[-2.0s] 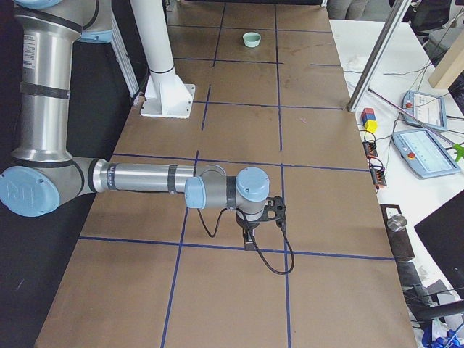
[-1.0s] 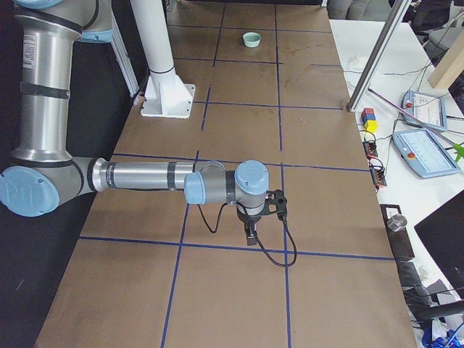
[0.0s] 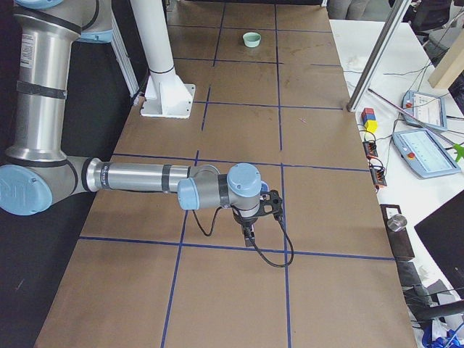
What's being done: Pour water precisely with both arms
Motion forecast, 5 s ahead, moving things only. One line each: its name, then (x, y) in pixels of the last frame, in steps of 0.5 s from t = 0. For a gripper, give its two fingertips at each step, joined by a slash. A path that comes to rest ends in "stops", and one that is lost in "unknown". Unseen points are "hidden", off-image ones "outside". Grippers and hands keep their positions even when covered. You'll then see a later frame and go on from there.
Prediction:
pale green bowl: (252, 40) (252, 40) (252, 40) (252, 40) (252, 40) (252, 40) (252, 40) (252, 40) (256, 51) (255, 65) (250, 82)
robot's left gripper: outside outside (261, 6)/(260, 13) (259, 21)/(258, 27) (256, 27)/(255, 33) (255, 30)/(254, 35) (254, 32)/(253, 37) (256, 37)/(256, 38) (261, 44)/(261, 44) (257, 64)/(257, 65) (248, 85)/(248, 85)

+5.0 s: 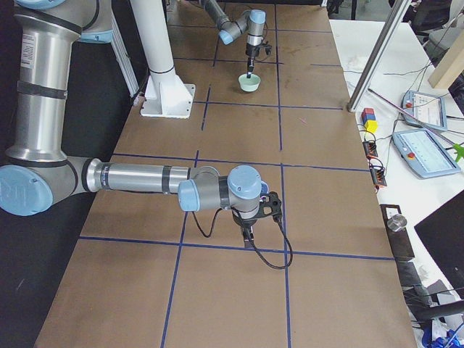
pale green bowl: (249, 83) (248, 93) (247, 101) stops
robot's left gripper: (248, 86)/(248, 86) (248, 95)/(248, 95) (249, 96)/(249, 98) (253, 79)/(253, 85) (253, 69)/(254, 75) (253, 61)/(254, 67) (251, 47)/(252, 53) (251, 40)/(252, 47) stops
robot's right gripper: (244, 218)/(248, 242) (244, 218)/(248, 242) (244, 217)/(248, 241) (245, 202)/(250, 226) (240, 190)/(243, 213) (228, 180)/(230, 201) (221, 183)/(225, 203) (224, 187)/(225, 206) (232, 187)/(232, 207) (235, 190)/(236, 208) (239, 190)/(239, 208)

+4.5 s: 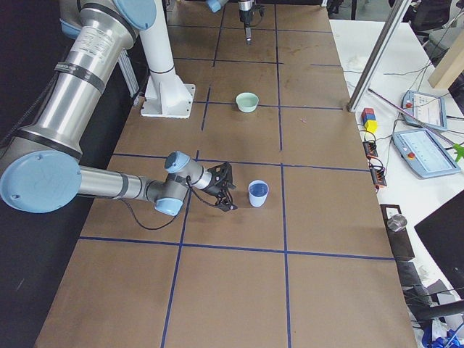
robot's right gripper: (235, 190)/(236, 208) (239, 190)/(240, 208) (244, 190)/(245, 208) (245, 189)/(247, 207) (245, 189)/(248, 206) (249, 187)/(252, 204) (254, 189)/(255, 206) (255, 187)/(256, 204) (257, 188)/(259, 205) (259, 189)/(261, 206) (261, 188)/(263, 205)

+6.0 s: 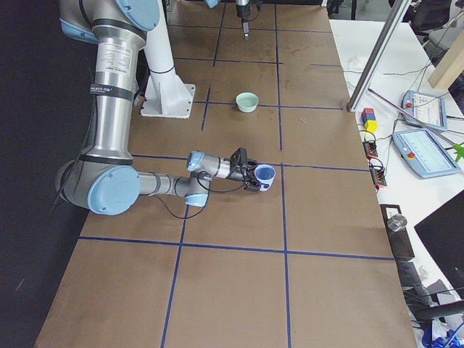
light blue cup: (264, 177) (261, 150) (258, 123) (252, 110) (249, 104) (249, 102) (250, 100) (252, 98) (253, 97) stops
robot's right gripper: (266, 174)/(268, 189) (270, 145)/(273, 158) (261, 121)/(264, 131) (253, 106)/(256, 113) (248, 102)/(252, 107) (249, 102)/(253, 103) (250, 102)/(256, 99) (253, 102)/(258, 95) (253, 102)/(258, 95) (251, 98)/(256, 95) (253, 93)/(257, 95)

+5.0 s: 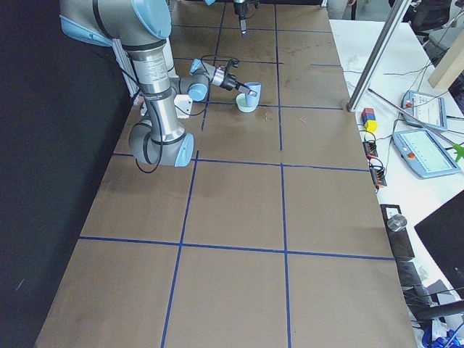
light blue cup: (252, 94) (255, 103) (257, 111) (260, 120) (258, 145) (255, 170) (253, 182) (251, 186) (250, 190) stops
robot's right gripper: (253, 93)/(257, 95) (256, 92)/(258, 99) (258, 101)/(259, 111) (263, 116)/(264, 128) (265, 139)/(265, 152) (260, 163)/(260, 177) (257, 180)/(257, 195) (256, 184)/(255, 199) (253, 186)/(253, 200) (252, 188)/(252, 202) (250, 186)/(250, 204)

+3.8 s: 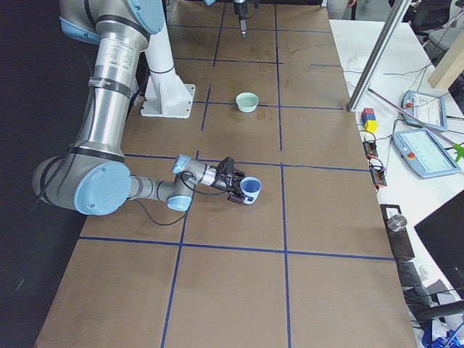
robot's left gripper: (247, 32)/(248, 39) (247, 32)/(248, 39) (247, 33)/(248, 39) (247, 32)/(247, 38) (246, 32)/(247, 38) (246, 33)/(247, 39) (245, 45)/(248, 51) (243, 57)/(246, 64) (244, 72)/(247, 80) (246, 84)/(249, 92) (246, 92)/(248, 98)
robot's right gripper: (254, 185)/(254, 200) (253, 187)/(252, 202) (251, 187)/(251, 204) (248, 185)/(248, 203) (247, 177)/(247, 196) (247, 175)/(247, 193) (252, 177)/(254, 196) (264, 175)/(267, 195) (275, 169)/(280, 189) (261, 173)/(268, 195) (256, 172)/(264, 194)

